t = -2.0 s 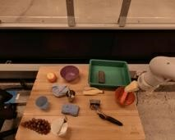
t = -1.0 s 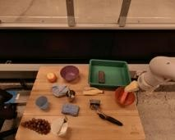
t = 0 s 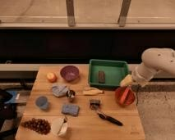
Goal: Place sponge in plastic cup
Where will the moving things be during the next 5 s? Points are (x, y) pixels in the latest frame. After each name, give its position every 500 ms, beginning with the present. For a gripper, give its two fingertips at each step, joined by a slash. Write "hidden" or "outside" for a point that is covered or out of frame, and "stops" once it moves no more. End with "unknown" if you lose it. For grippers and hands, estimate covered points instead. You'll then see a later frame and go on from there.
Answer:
robot's right gripper: (124, 85)/(143, 85) (107, 82)/(124, 77) (90, 89)/(103, 81) (85, 94)/(99, 83) (83, 94)/(96, 83) (67, 96)/(79, 83) (58, 101)/(68, 87) (57, 102)/(67, 88) (54, 105)/(64, 91) (50, 108)/(60, 93) (50, 114)/(60, 100)

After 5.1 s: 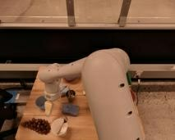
blue sponge: (71, 110) (71, 112) (71, 113) (71, 113) (71, 113) (71, 113) (71, 113) (71, 114) (71, 109) (70, 97) (62, 86)
small metal cup: (71, 96) (71, 96) (72, 95) (76, 95) (78, 95) (77, 95) (77, 95) hidden (77, 95) stops
robot's right gripper: (50, 115)/(60, 101) (55, 117)/(65, 103) (59, 113)/(69, 100) (63, 112)/(74, 99) (65, 114)/(76, 102) (62, 113)/(74, 102) (61, 114)/(73, 103) (65, 111)/(69, 107) (67, 103)/(68, 103) (66, 91)/(67, 90) (60, 80)/(60, 79)

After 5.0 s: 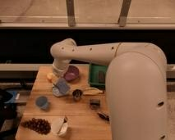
blue sponge: (62, 86) (56, 83) (49, 80) (43, 80) (41, 85) (38, 92) (38, 96) (39, 98) (40, 98) (41, 99) (42, 100)
robot's right gripper: (60, 80)/(60, 79) (47, 73)/(47, 72) (42, 71)/(43, 71) (42, 73)/(42, 72) (37, 79)/(38, 78) (34, 85)/(34, 84) (32, 89)/(33, 88) (35, 90)/(36, 89) (37, 90)/(38, 89) (37, 91)/(38, 90) (37, 94)/(40, 90)

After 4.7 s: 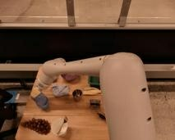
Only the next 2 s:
robot's right gripper: (37, 92)/(38, 91) (35, 96)/(41, 89) (33, 99)/(44, 85) (32, 98)/(43, 83) (34, 90)/(44, 75)

